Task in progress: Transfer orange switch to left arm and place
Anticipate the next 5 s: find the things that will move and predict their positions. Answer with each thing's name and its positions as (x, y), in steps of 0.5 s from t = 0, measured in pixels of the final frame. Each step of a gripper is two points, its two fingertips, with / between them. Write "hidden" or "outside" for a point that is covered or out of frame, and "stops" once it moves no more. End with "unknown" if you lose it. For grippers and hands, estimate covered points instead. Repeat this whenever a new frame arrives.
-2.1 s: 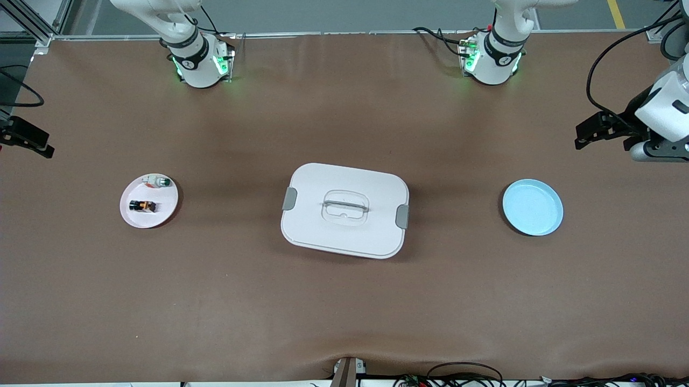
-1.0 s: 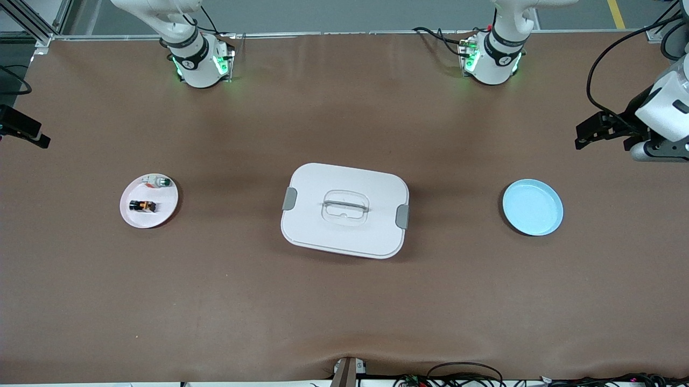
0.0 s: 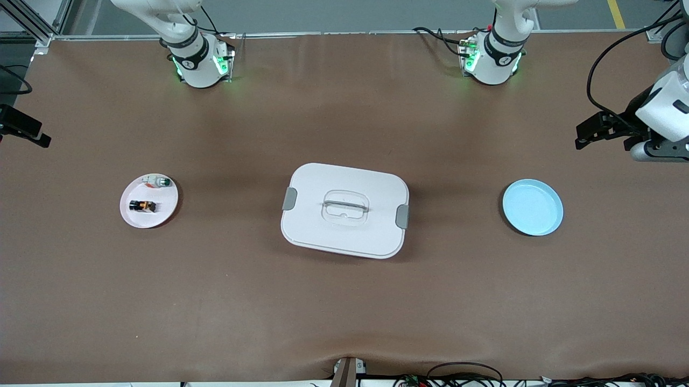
robot's right gripper: (3, 141)/(48, 143) (2, 141)/(48, 143) outside/(45, 142) outside/(42, 142) outside/(37, 142) outside/(36, 150) (25, 182)/(65, 185) (47, 195)/(85, 199) (53, 210)/(90, 213) (69, 216)/(103, 219) (85, 214)/(117, 216)

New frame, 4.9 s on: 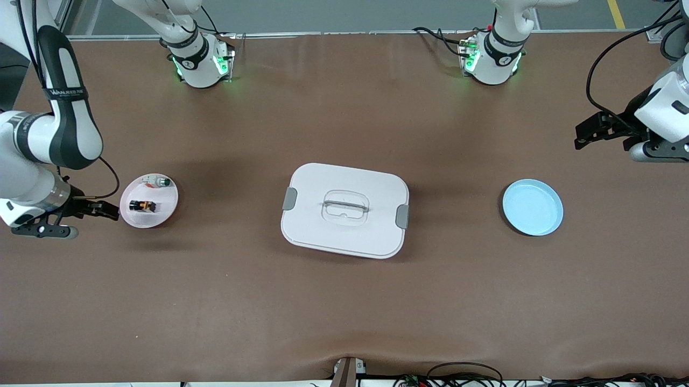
robot's left gripper: (578, 146)/(622, 147) (580, 146)/(624, 147) (579, 146)/(624, 147) (580, 146)/(624, 147) (577, 148)/(621, 149) (576, 149)/(620, 150) (574, 149)/(618, 151) (565, 149)/(606, 151) (546, 139)/(587, 146) (514, 121)/(548, 133) (482, 119)/(507, 135)
robot's right gripper: (82, 215)/(114, 217) (99, 211)/(129, 213) (108, 209)/(137, 211) (113, 208)/(142, 209) (119, 206)/(147, 208) (122, 206)/(150, 208) (127, 204)/(154, 205) (128, 204)/(155, 205) (130, 205)/(156, 206) (132, 206)/(156, 207) (136, 206)/(155, 207)

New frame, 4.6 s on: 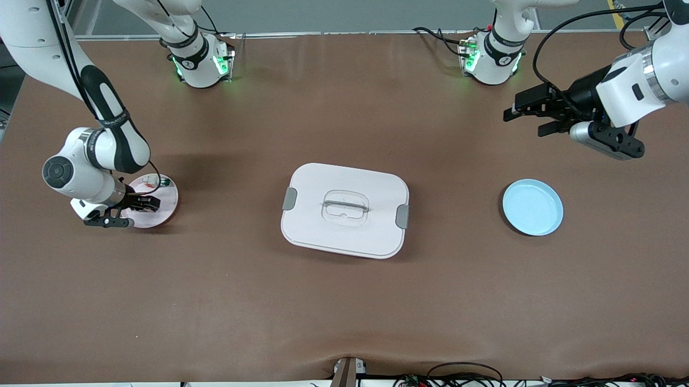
orange and black switch: (146, 205) (149, 206) (151, 206) (153, 208) (174, 211) (201, 211) (221, 207) (241, 203) (263, 197) (286, 190) (305, 185)
robot's left gripper: (505, 117)/(536, 131) (474, 122)/(498, 138) (437, 132)/(461, 147) (403, 141)/(426, 156) (363, 142)/(387, 157) (332, 146)/(358, 159) (311, 157)/(338, 168) (303, 172)/(330, 182) (301, 166)/(328, 176) stops
robot's right gripper: (134, 206)/(154, 207) (136, 206)/(156, 208) (141, 206)/(159, 208) (140, 201)/(157, 206) (160, 203)/(178, 212) (192, 201)/(208, 214) (223, 194)/(237, 212) (236, 189)/(246, 211) (264, 179)/(271, 204) (283, 170)/(291, 195) (305, 167)/(311, 193)

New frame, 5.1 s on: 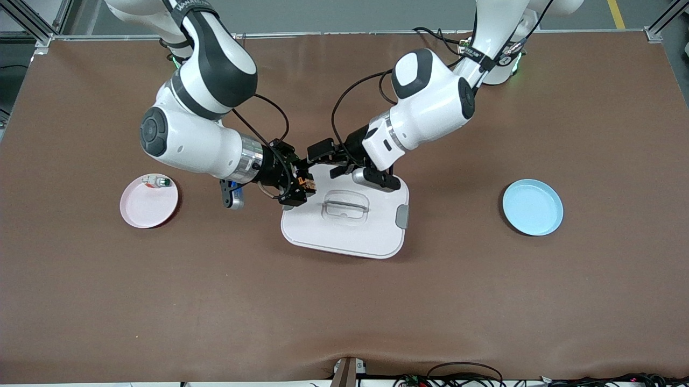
orange and black switch: (307, 184) (315, 181) (321, 176) (322, 175) (323, 174) (323, 174) (323, 174) (327, 173) (363, 156) (429, 135) (507, 134)
robot's left gripper: (302, 166)/(329, 174) (302, 167)/(328, 175) (302, 168)/(328, 176) (305, 171)/(320, 176) (306, 173)/(318, 176) (306, 173)/(318, 176) (307, 173)/(318, 176) (313, 170)/(324, 175) (349, 147)/(360, 154) (420, 127)/(434, 135) (490, 118)/(507, 123)
robot's right gripper: (307, 167)/(313, 192) (313, 163)/(320, 189) (318, 161)/(324, 186) (321, 158)/(327, 184) (321, 158)/(327, 184) (320, 156)/(327, 185) (318, 154)/(326, 188) (317, 154)/(325, 188) (308, 157)/(319, 189) (261, 151)/(283, 179) (210, 148)/(237, 171)

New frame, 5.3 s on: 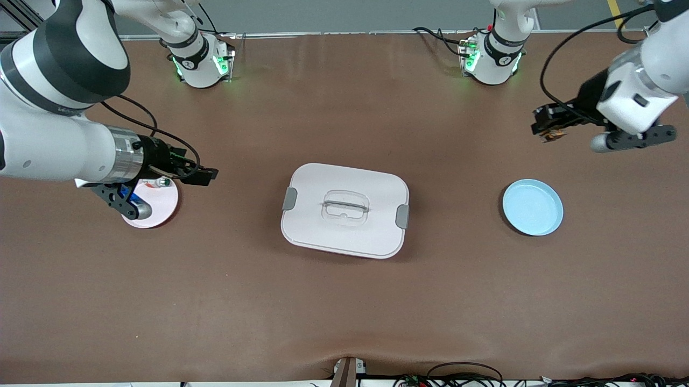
orange and black switch: (551, 134) (584, 142) (575, 171) (550, 184) (541, 189) (536, 195) (536, 199) stops
robot's left gripper: (535, 131)/(551, 129) (577, 147)/(590, 136) (578, 186)/(583, 171) (554, 194)/(555, 181) (545, 199)/(546, 187) (539, 203)/(540, 191) (538, 206)/(539, 195) (538, 208)/(539, 197) (542, 217)/(544, 191) (544, 219)/(546, 193) (545, 214)/(557, 191)
robot's right gripper: (185, 154)/(215, 172) (149, 167)/(184, 173) (119, 171)/(158, 168) (63, 171)/(106, 168) (28, 165)/(73, 165) (15, 164)/(61, 164) (16, 166)/(63, 164) (7, 169)/(54, 169) outside/(46, 169) outside/(35, 160) outside/(34, 157)

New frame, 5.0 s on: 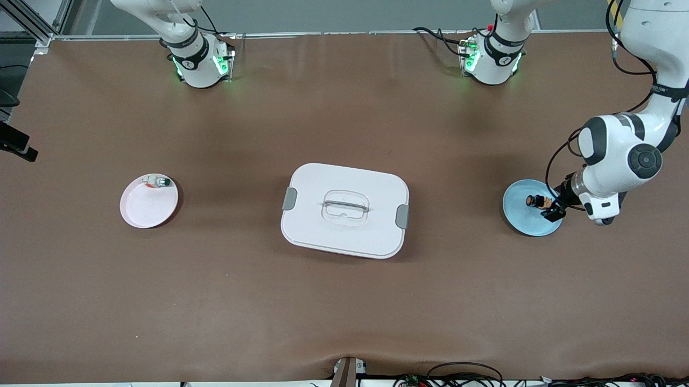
robot's left gripper: (545, 214)/(557, 191) (532, 201)/(558, 193) (519, 200)/(548, 199) (535, 198)/(569, 197) (548, 185)/(584, 184) (556, 171)/(594, 170) (556, 171)/(595, 171) (572, 177)/(613, 177) (575, 156)/(617, 157) (578, 127)/(621, 128) (573, 116)/(617, 118)

